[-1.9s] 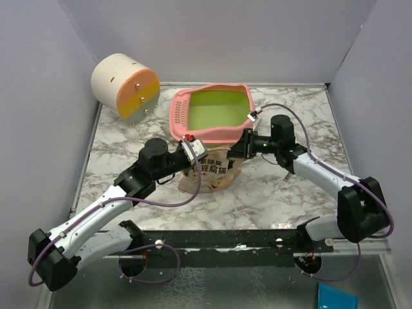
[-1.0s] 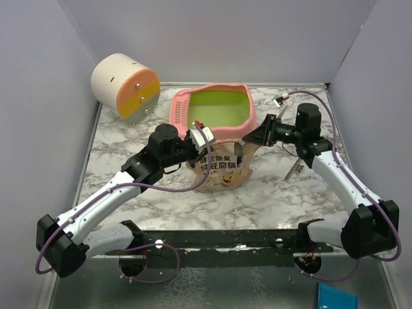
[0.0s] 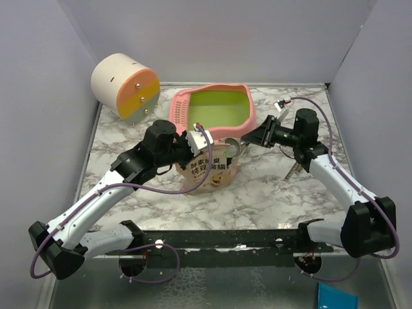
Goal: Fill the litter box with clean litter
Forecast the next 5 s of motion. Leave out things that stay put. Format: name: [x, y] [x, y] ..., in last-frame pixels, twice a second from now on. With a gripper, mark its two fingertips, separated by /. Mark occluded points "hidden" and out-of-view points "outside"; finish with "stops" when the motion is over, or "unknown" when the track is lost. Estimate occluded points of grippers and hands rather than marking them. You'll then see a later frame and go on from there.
metal scoop: [235, 147] [238, 139] [242, 138] [244, 134] [246, 125] [247, 108] [240, 75] [230, 66] [235, 70] [237, 72] [252, 80]
robot's left gripper: [203, 151]/[203, 151] [201, 139]/[203, 142] [200, 134]/[204, 141] [199, 132]/[204, 140] [186, 122]/[194, 132] [182, 121]/[192, 130] [182, 120]/[192, 130] [180, 122]/[191, 134] [179, 124]/[191, 135] [182, 123]/[194, 136] [188, 127]/[200, 143]
robot's right gripper: [242, 137]/[244, 138] [250, 128]/[252, 130] [258, 129]/[258, 131] [264, 126]/[264, 129] [265, 122]/[266, 125] [267, 102]/[267, 104] [258, 70]/[259, 72] [242, 57]/[245, 58] [242, 60]/[246, 60] [241, 63]/[246, 61] [256, 67]/[262, 65]

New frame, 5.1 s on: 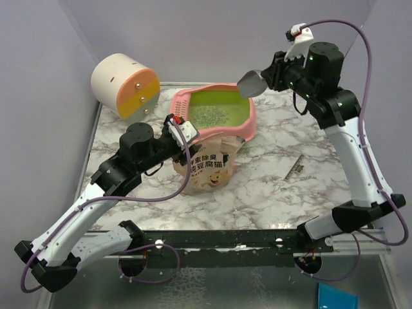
metal scoop: [256, 82] [253, 106] [247, 125] [235, 142] [233, 150] [229, 154] [229, 156] hidden [227, 161] stops
robot's left gripper: [190, 127]/[202, 145] [195, 133]/[206, 152] [205, 146]/[206, 148] [207, 152]/[208, 153] [209, 155]/[209, 156] [209, 156]/[209, 157] [208, 156]/[208, 157] [208, 157]/[209, 158] [206, 157]/[207, 158] stops
robot's right gripper: [261, 72]/[267, 71] [261, 101]/[266, 99] [256, 113]/[260, 110] [238, 128]/[241, 126] [232, 139]/[236, 136] [227, 144]/[231, 141] [221, 147]/[225, 145] [222, 155]/[226, 153] [228, 155]/[232, 154] [229, 155]/[232, 155] [234, 149]/[237, 150]

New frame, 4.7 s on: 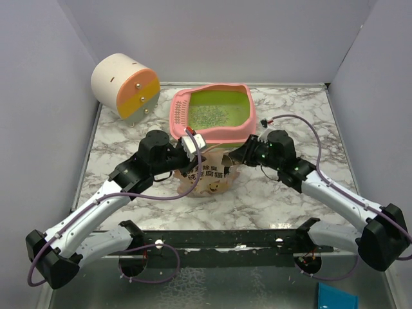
metal scoop: [227, 160] [229, 159] [232, 157] [237, 156] [239, 155] [240, 153] [242, 145] [243, 130] [241, 93] [236, 69] [227, 68]
robot's right gripper: [231, 153]/[234, 154] [235, 149]/[238, 150] [239, 147]/[241, 149] [248, 145]/[249, 147] [251, 147]/[251, 149] [251, 147]/[250, 149] [254, 137]/[254, 139] [259, 123]/[260, 126] [255, 84]/[256, 87] [247, 51]/[249, 52] [227, 55]/[231, 54]

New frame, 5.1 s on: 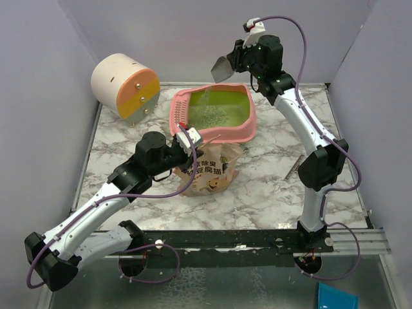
tan cat litter bag: [209, 168] [208, 168] [208, 168] [208, 169] [207, 169] [207, 169] [206, 171] [205, 173] [204, 175] stops
metal scoop: [225, 68] [237, 82] [242, 124] [240, 145] [232, 156] hidden hidden hidden hidden hidden [229, 165]
robot's left gripper: [203, 151]/[204, 152] [205, 151]/[205, 152] [206, 151]/[206, 152] [207, 152]/[207, 153] [207, 154]/[208, 155] [207, 155]/[207, 156] [207, 155]/[207, 156] [207, 156]/[208, 157] stops
robot's right gripper: [227, 56]/[231, 55] [243, 63]/[248, 61] [249, 116]/[253, 114] [247, 128]/[250, 125] [225, 147]/[229, 145] [219, 154]/[223, 151] [216, 156]/[219, 154] [211, 160]/[215, 159] [212, 166]/[215, 166] [217, 165]/[220, 166] [227, 158]/[229, 160]

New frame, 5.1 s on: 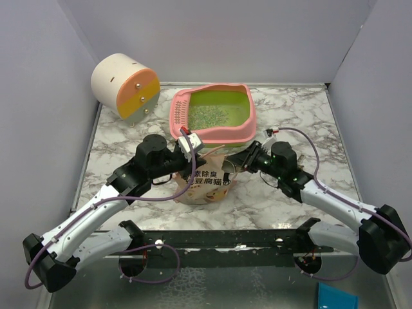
metal scoop: [229, 165] [231, 164] [236, 160] [238, 161] [240, 161] [241, 156] [241, 151] [240, 136] [238, 105] [233, 78] [232, 72]
robot's right gripper: [228, 157]/[230, 159] [234, 153]/[236, 155] [241, 147]/[242, 149] [247, 146]/[248, 149] [249, 150]/[248, 152] [250, 150]/[249, 153] [252, 147]/[251, 149] [255, 134]/[255, 136] [253, 103]/[252, 106] [241, 61]/[242, 64] [236, 59]/[238, 60]

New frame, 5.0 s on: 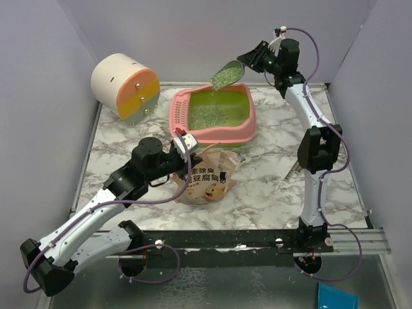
tan cat litter bag: [207, 176] [207, 176] [207, 176] [207, 176] [206, 176] [206, 177] [205, 178] [205, 178] [203, 181] stops
metal scoop: [232, 72] [235, 71] [252, 58] [251, 80] [241, 124] [233, 155] hidden hidden hidden hidden [220, 173]
robot's right gripper: [236, 59]/[238, 60] [238, 56]/[242, 57] [254, 42]/[258, 41] [250, 64]/[254, 63] [244, 105]/[248, 103] [228, 141]/[231, 139] [218, 159]/[221, 157] [211, 159]/[215, 157] [206, 168]/[209, 166] [206, 168]/[210, 168] [212, 160]/[215, 160]

